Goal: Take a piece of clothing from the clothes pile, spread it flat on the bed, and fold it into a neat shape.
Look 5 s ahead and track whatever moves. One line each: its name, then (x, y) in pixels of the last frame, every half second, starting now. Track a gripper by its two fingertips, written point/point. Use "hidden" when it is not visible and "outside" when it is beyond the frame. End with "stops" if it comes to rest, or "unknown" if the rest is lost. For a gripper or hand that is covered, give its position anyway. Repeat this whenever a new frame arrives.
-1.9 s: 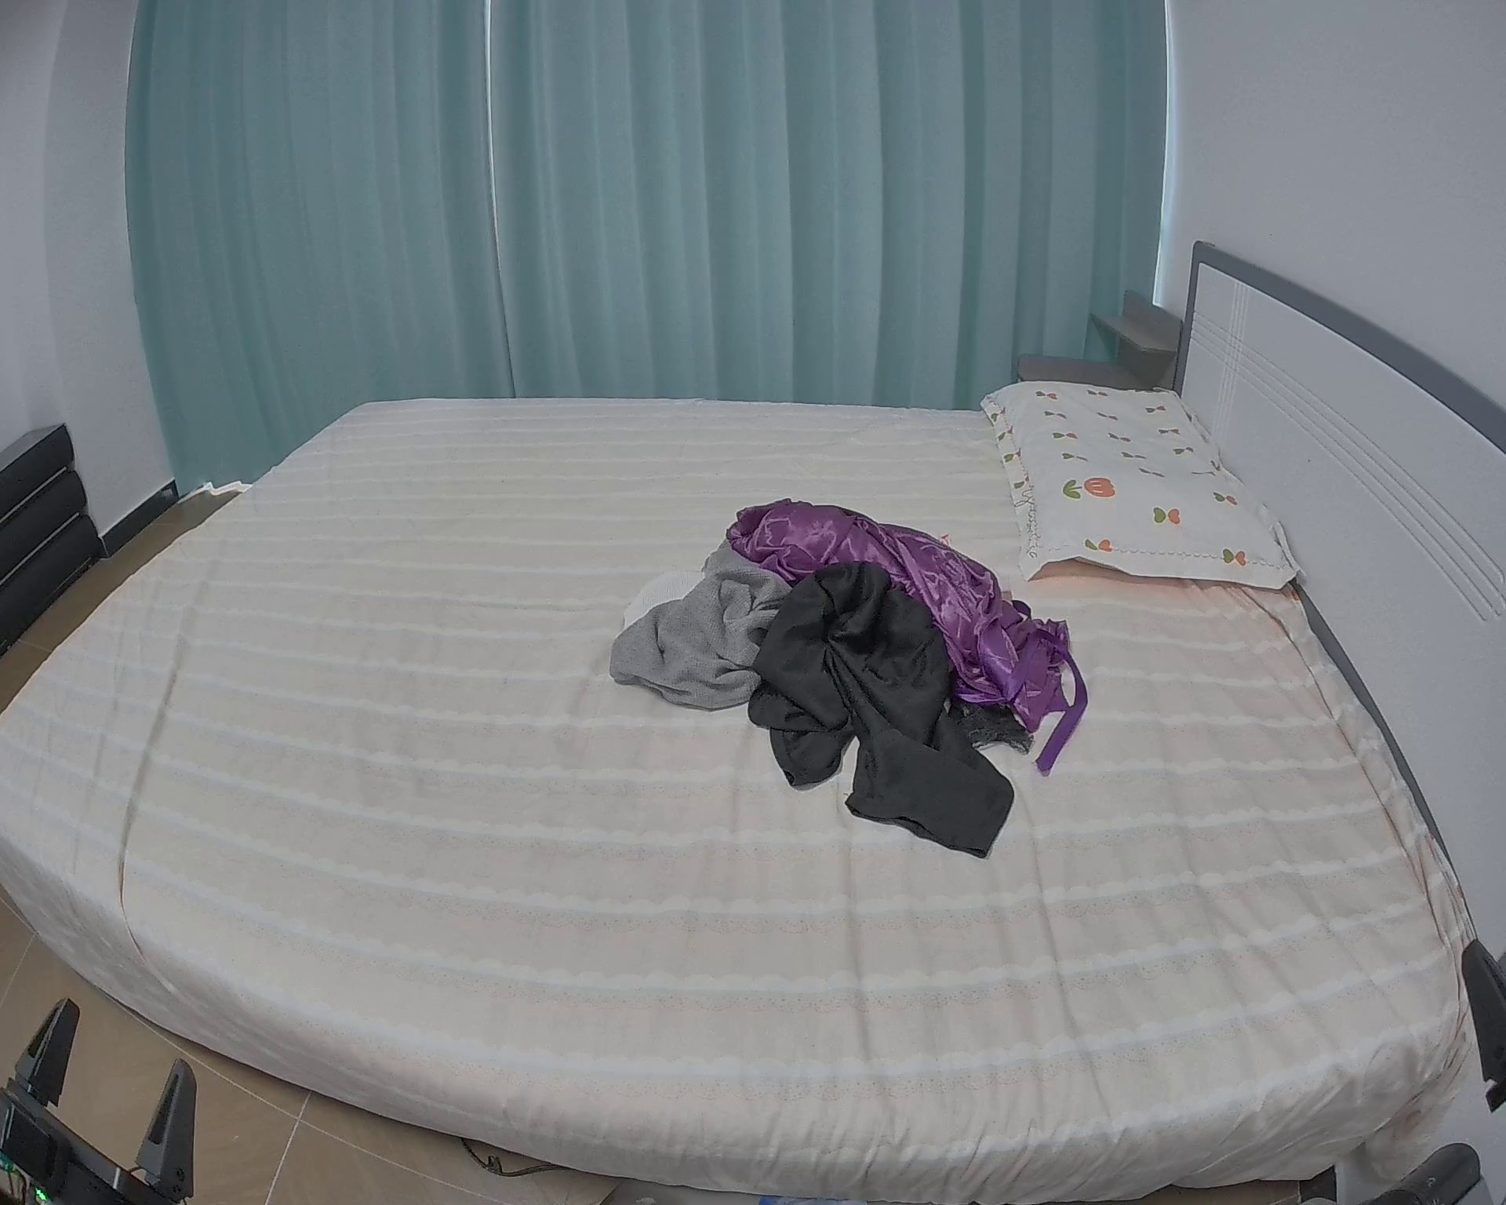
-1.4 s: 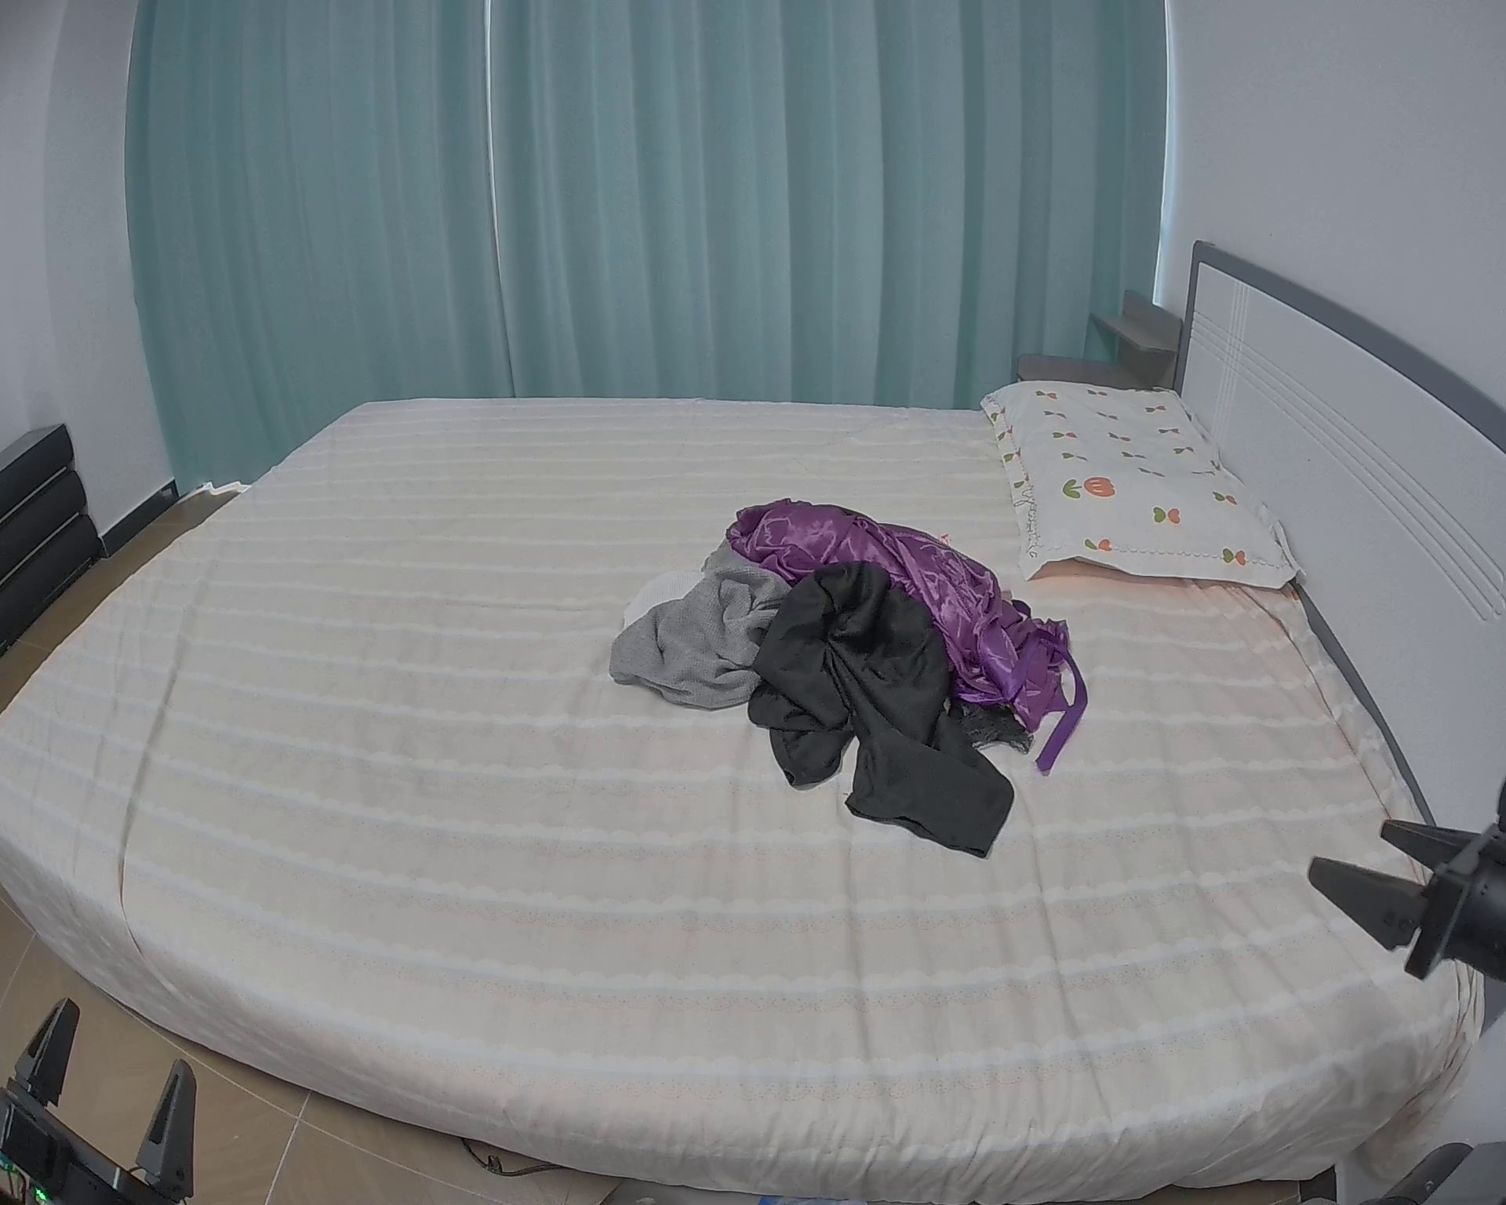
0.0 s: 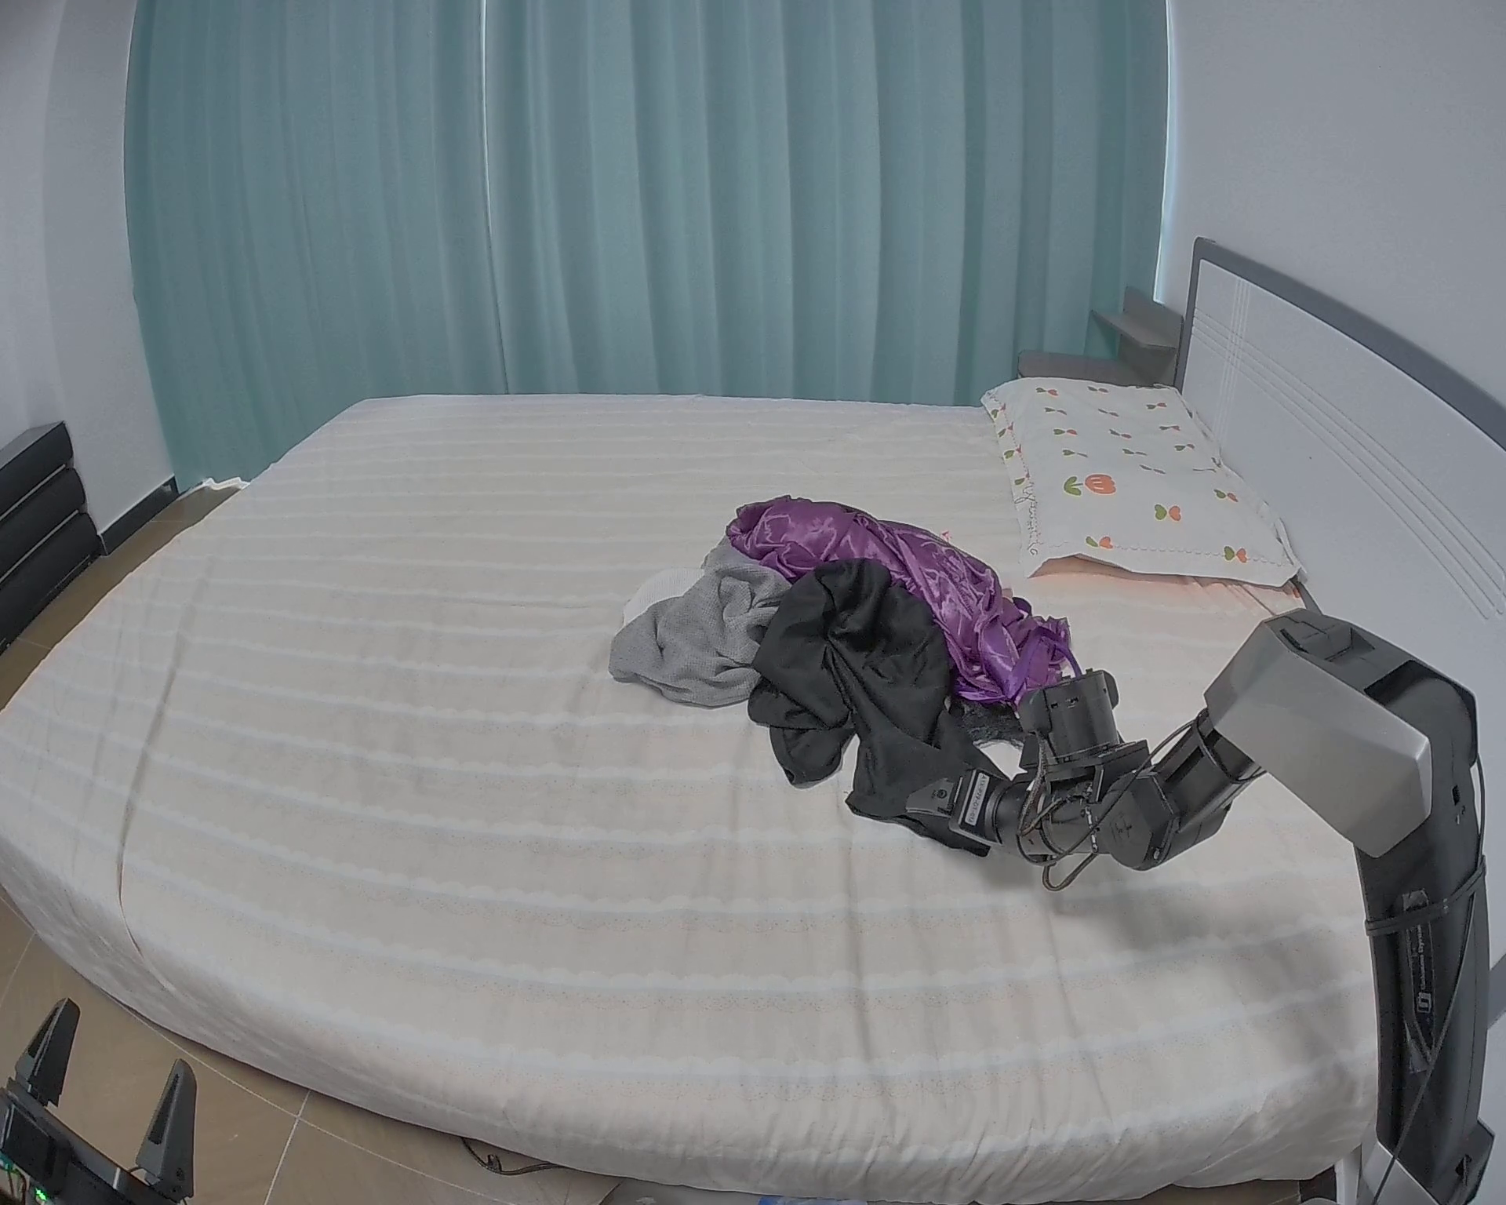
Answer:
black T-shirt: (875, 699) (875, 699) (875, 699) (875, 699) (875, 699) (873, 695) (897, 745) (930, 748) (941, 741) (945, 729) (943, 725)
robot's left gripper: (74, 1003)/(181, 1063) (74, 1003)/(181, 1063) (74, 1003)/(181, 1063) (74, 1003)/(181, 1063) (74, 1003)/(181, 1063) (74, 1003)/(181, 1063) (74, 1003)/(181, 1063) (76, 1002)/(184, 1065) outside/(79, 927) (228, 872)/(336, 931) (463, 870)/(579, 907)
robot's right gripper: (918, 804)/(998, 838) (922, 795)/(1000, 830) (916, 791)/(996, 826) (949, 811)/(964, 817) (965, 822)/(970, 824) (966, 793)/(970, 796) (951, 671)/(955, 675) (1002, 550)/(1005, 555) (1015, 549)/(1017, 554) (1025, 500)/(1027, 506) (1015, 496)/(1016, 502)

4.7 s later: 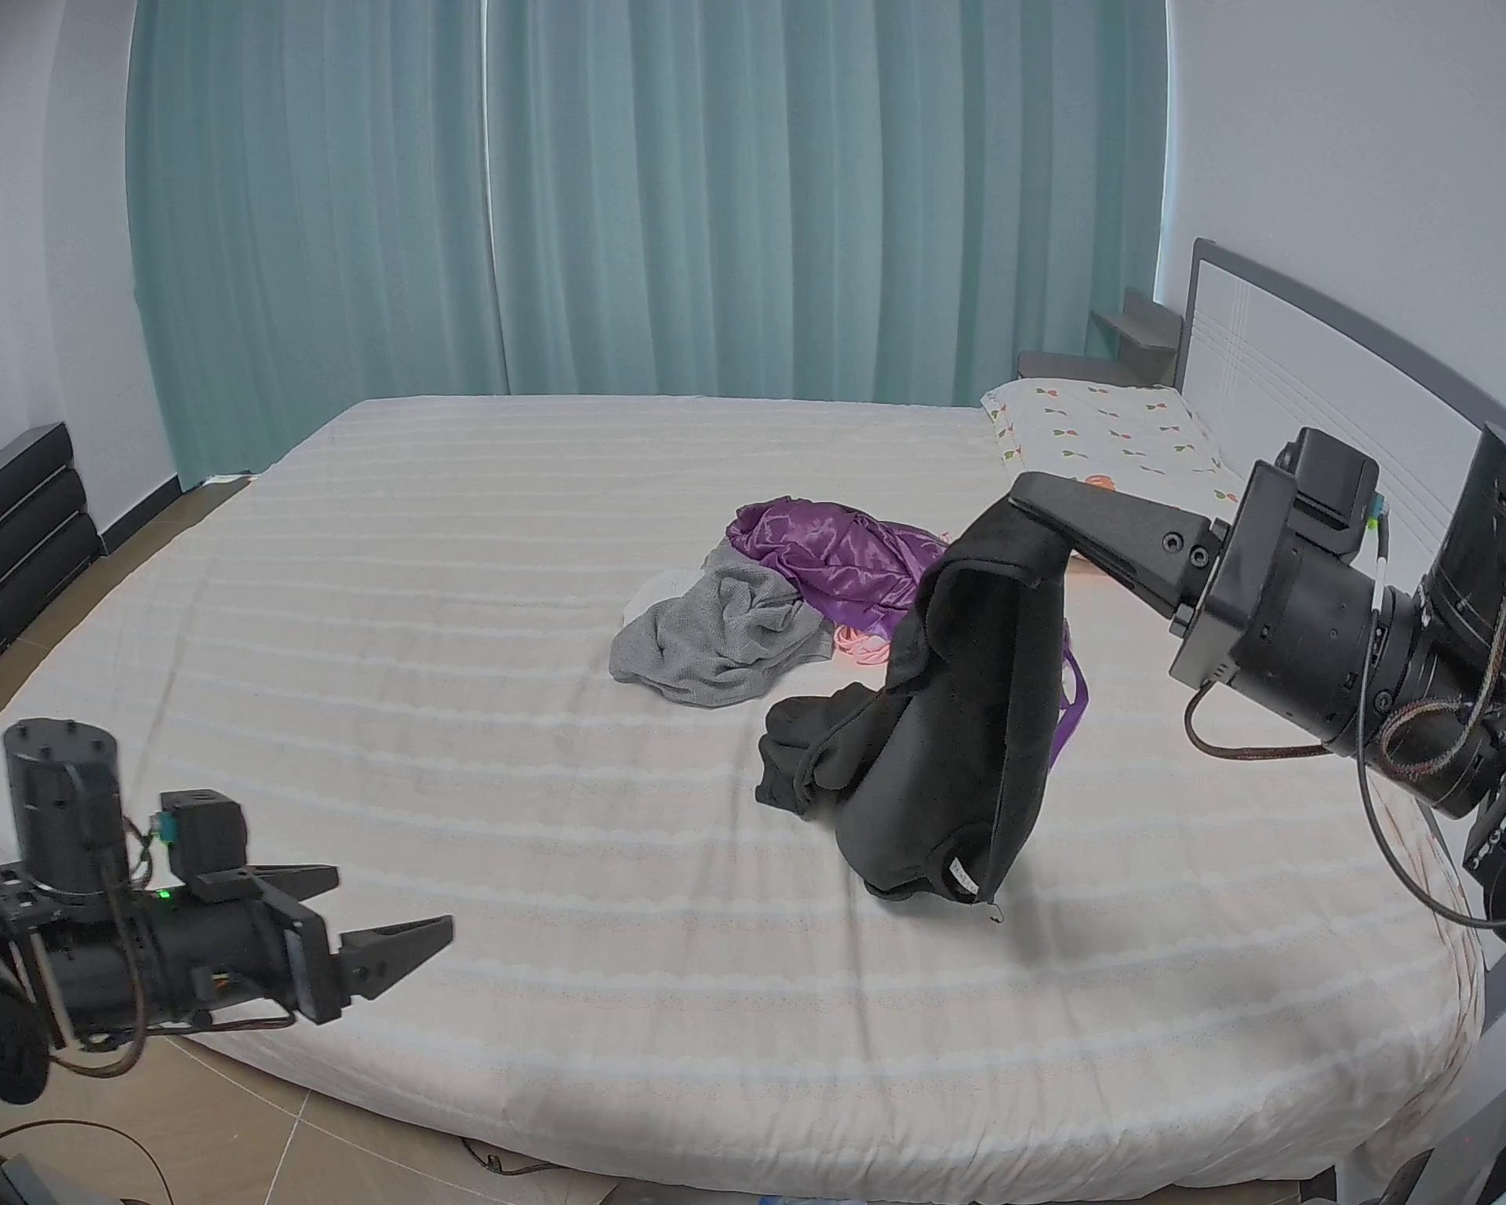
black T-shirt: (946, 723) (941, 727) (944, 727) (951, 740) (958, 753) (905, 683) (835, 762) (805, 842) (805, 836) (805, 825) (823, 828)
robot's left gripper: (332, 874)/(443, 923) (554, 866)/(670, 895) (696, 812)/(803, 818) (710, 764)/(791, 760) (657, 757)/(664, 756) (522, 542)/(530, 538) (480, 694)/(488, 690) (509, 806)/(516, 802) (518, 824)/(525, 820) (525, 815)/(531, 811) (517, 803)/(523, 799)
robot's right gripper: (1021, 490)/(1023, 496) (1011, 502)/(1013, 508) (1018, 501)/(1019, 507) (1046, 489)/(1047, 495) (1074, 488)/(1077, 493) (1119, 314)/(1122, 319) (1077, 543)/(1080, 548) (1043, 704)/(1046, 708) (1038, 727)/(1042, 730) stops

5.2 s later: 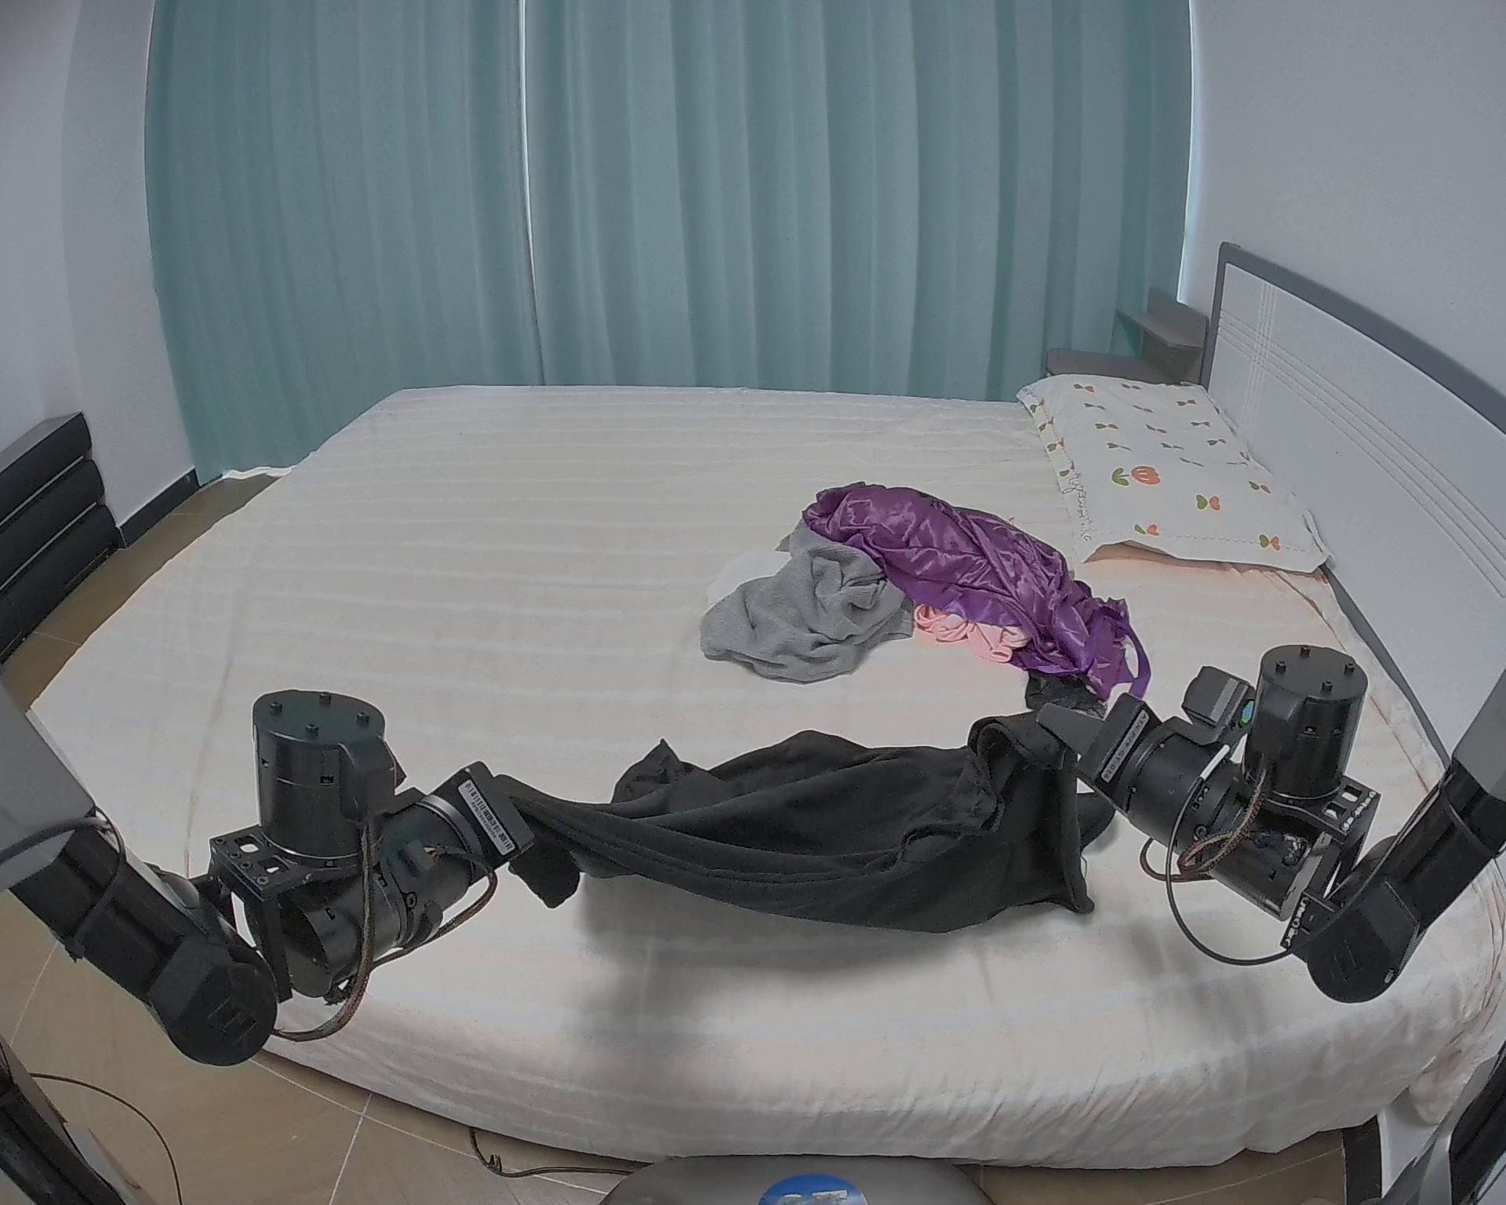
black T-shirt: (835, 833) (881, 846) (911, 858) (914, 866) (916, 872) (917, 878) (912, 865) (878, 773) (846, 715) (833, 787) (821, 853)
robot's left gripper: (513, 799)/(519, 794) (509, 791)/(515, 787) (504, 784)/(510, 780) (501, 783)/(508, 778) (499, 783)/(506, 779) (507, 822)/(514, 818) (485, 812)/(491, 808) (426, 623)/(433, 618) (481, 511)/(489, 505) (535, 589)/(541, 584) (591, 665)/(597, 660)
robot's right gripper: (1046, 717)/(1050, 720) (1059, 689)/(1063, 693) (1065, 680)/(1069, 684) (1067, 681)/(1070, 684) (1069, 683)/(1073, 686) (1108, 724)/(1112, 728) (1215, 689)/(1217, 693) (1341, 371)/(1342, 378) (1174, 326)/(1177, 331) (1079, 429)/(1083, 433) (1031, 562)/(1036, 565)

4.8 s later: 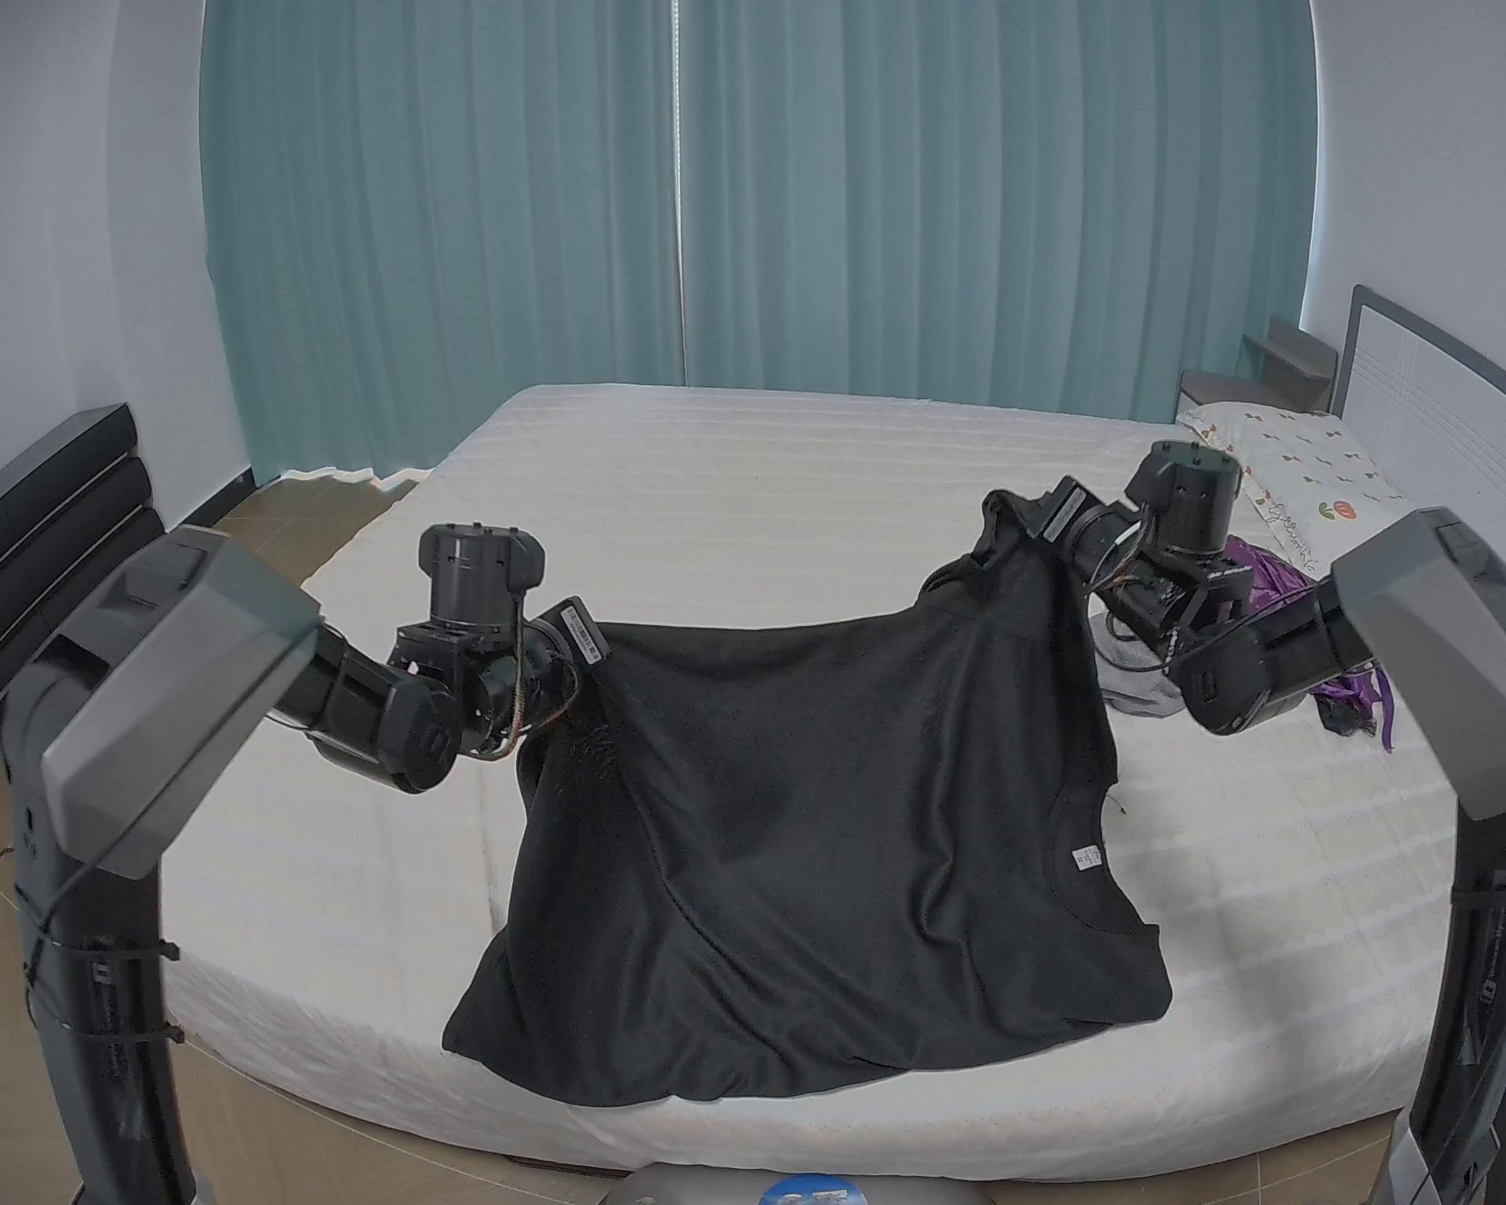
black T-shirt: (824, 840) (818, 871) (813, 891) (810, 896) (809, 897) (809, 897) (809, 897) (809, 908) (809, 923) stops
robot's left gripper: (568, 644)/(574, 640) (569, 729)/(641, 681) (522, 728)/(600, 677) (501, 767)/(577, 717) (478, 720)/(540, 652) (471, 804)/(536, 738) (461, 853)/(525, 777) (462, 857)/(524, 779) (484, 795)/(548, 723) (521, 762)/(588, 701) (522, 782)/(588, 723)
robot's right gripper: (1048, 509)/(1052, 512) (993, 613)/(1058, 658) (1022, 604)/(1084, 665) (1008, 680)/(1068, 741) (1008, 710)/(1052, 788) (1044, 715)/(1084, 796) (1062, 732)/(1097, 815) (1064, 732)/(1095, 818) (1061, 737)/(1093, 822) stops

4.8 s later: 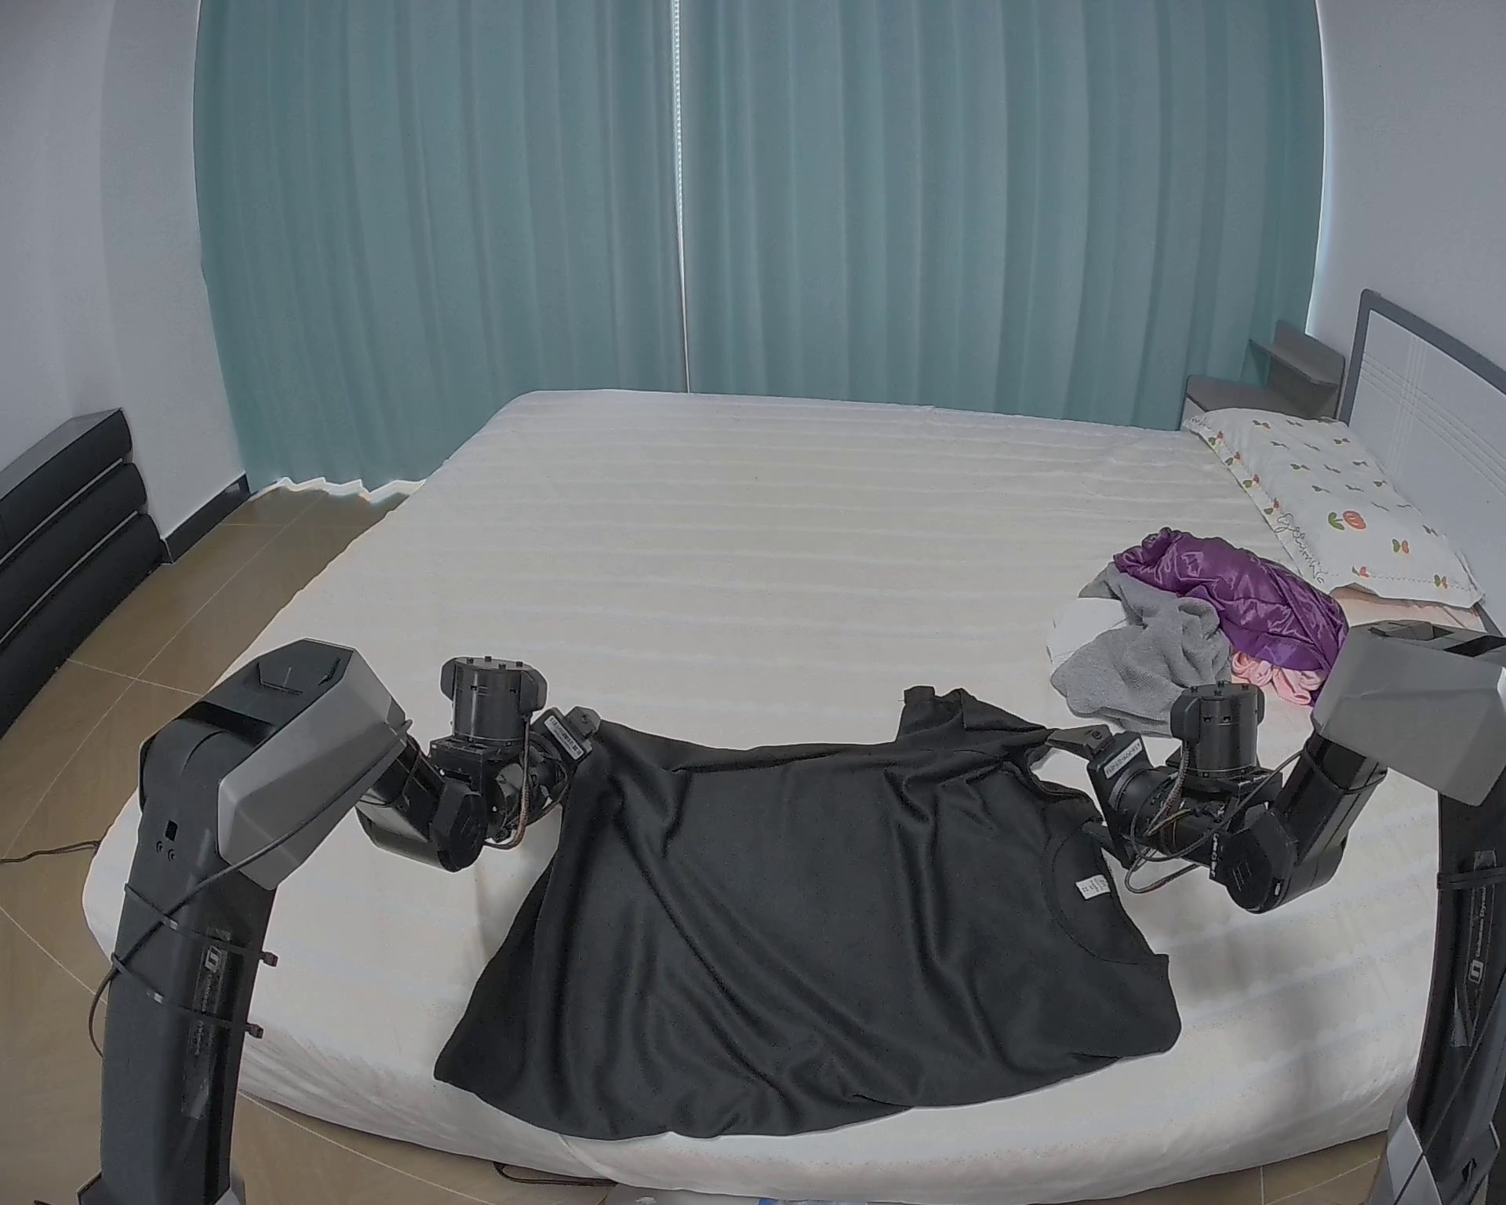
robot's left gripper: (521, 776)/(587, 716) (539, 751)/(562, 730) (499, 687)/(502, 683) (492, 741)/(551, 681) (529, 734)/(549, 714) (502, 655)/(506, 652) (492, 710)/(550, 653) (526, 742)/(549, 722) (531, 717)/(535, 714) (517, 685)/(521, 682) (511, 677)/(514, 674)
robot's right gripper: (1055, 743)/(1088, 827) (1052, 743)/(1086, 827) (1040, 725)/(1076, 805) (1026, 743)/(1064, 821) (1021, 749)/(1063, 823) (996, 729)/(1057, 780) (986, 695)/(1049, 745) (986, 698)/(1047, 747) (992, 686)/(1052, 736) (1013, 675)/(1071, 726) (1021, 716)/(1053, 743)

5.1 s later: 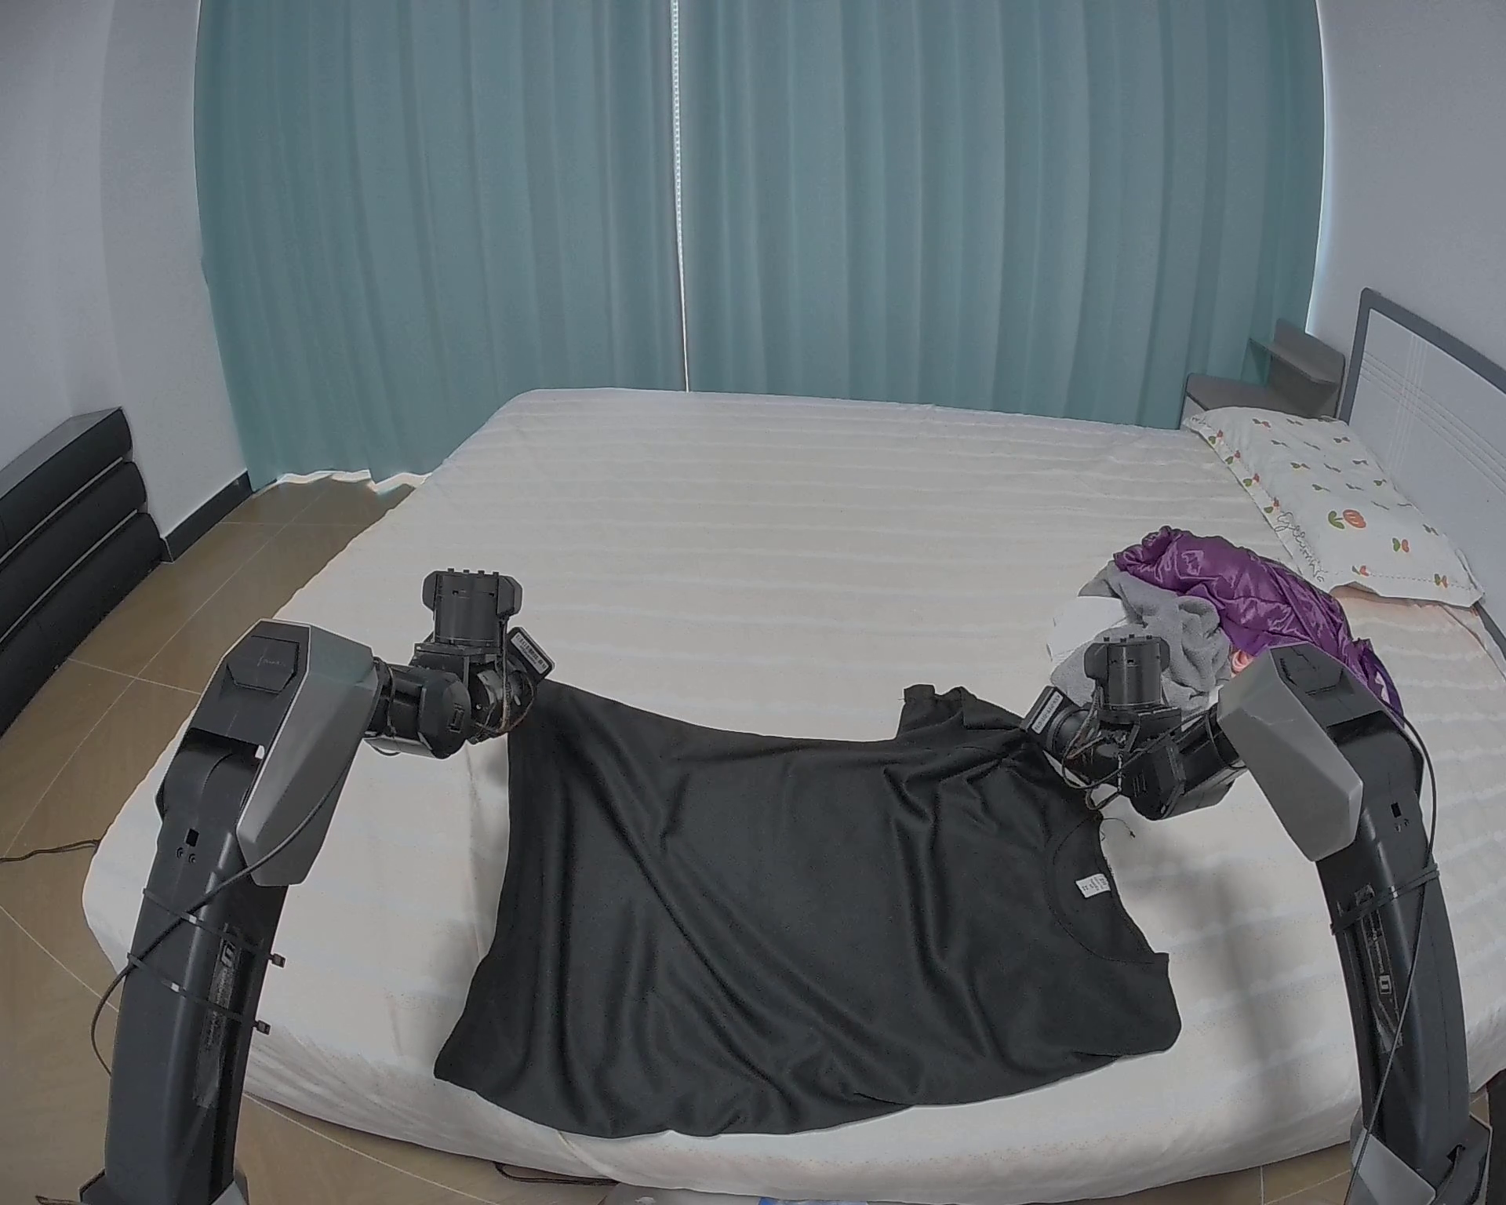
black T-shirt: (798, 913) (794, 864) (793, 859) (795, 880) (795, 880) (795, 876) (795, 872) (795, 846) (788, 834) (758, 838) (758, 839)
robot's left gripper: (510, 676)/(514, 673) (479, 633)/(482, 630) (481, 651)/(484, 648) (456, 704)/(517, 645) (434, 771)/(501, 709) (419, 887)/(493, 820) (433, 990)/(499, 917) (433, 998)/(499, 924) (438, 995)/(502, 918) (418, 987)/(484, 915) (389, 1011)/(461, 951)
robot's right gripper: (1031, 723)/(1042, 732) (1077, 611)/(1079, 614) (1066, 650)/(1069, 652) (1038, 669)/(1092, 723) (1067, 709)/(1123, 767) (1099, 819)/(1153, 878) (1111, 901)/(1159, 959) (1104, 914)/(1154, 970) (1097, 919)/(1148, 974) stops

